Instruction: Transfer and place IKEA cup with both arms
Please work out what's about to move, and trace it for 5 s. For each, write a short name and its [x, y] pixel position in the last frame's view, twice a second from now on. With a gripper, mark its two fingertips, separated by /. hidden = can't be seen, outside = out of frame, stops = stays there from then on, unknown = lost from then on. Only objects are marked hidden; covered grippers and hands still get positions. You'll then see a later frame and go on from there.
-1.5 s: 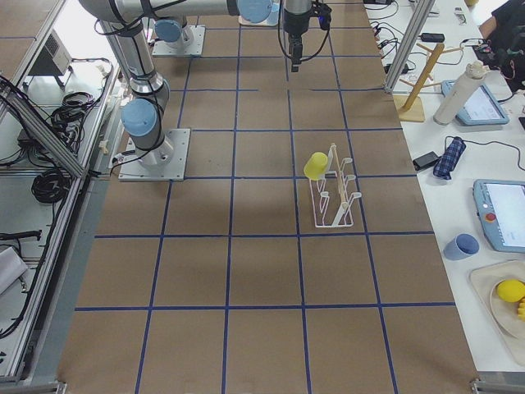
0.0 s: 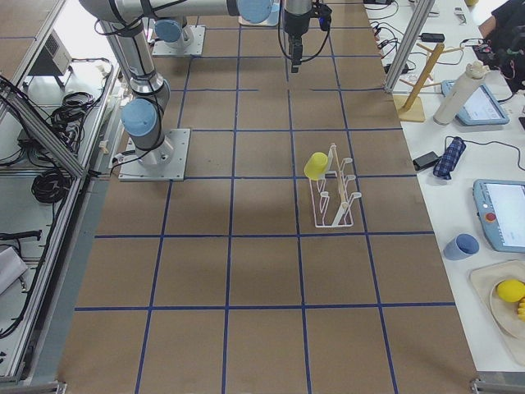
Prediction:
yellow plastic cup: [316, 166] [316, 166] [316, 166] [316, 166] [316, 166] [316, 166] [315, 166] [314, 166] [313, 165] [313, 160] [315, 147]
robot's right gripper: [292, 56]/[294, 72] [291, 55]/[294, 72] [298, 56]/[300, 73] [309, 79]/[312, 96] [319, 118]/[324, 137] [321, 141]/[326, 159] [321, 149]/[326, 168] [318, 153]/[323, 171] [315, 155]/[319, 172] [316, 155]/[320, 169] [316, 137]/[320, 151]

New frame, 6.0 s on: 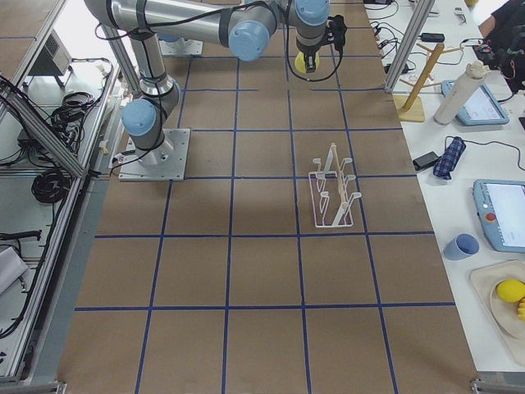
robot's right gripper: [307, 50]/[309, 68] outside/[303, 20] outside outside outside outside stops

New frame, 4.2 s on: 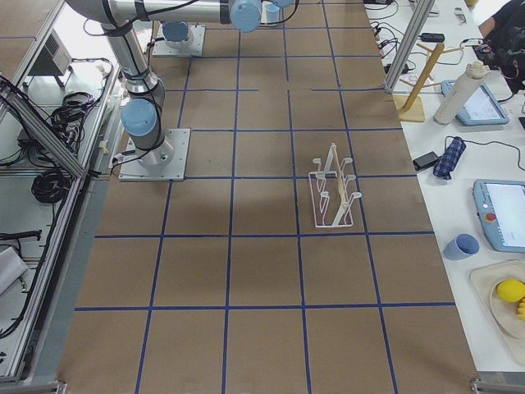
robot's left gripper: outside outside outside outside outside [269, 4]/[269, 4] outside outside outside outside outside
robot's right gripper: outside outside outside outside outside/[282, 16] [283, 26]/[277, 48] [285, 49]/[282, 68] [286, 57]/[285, 73] [293, 62]/[292, 77] stops

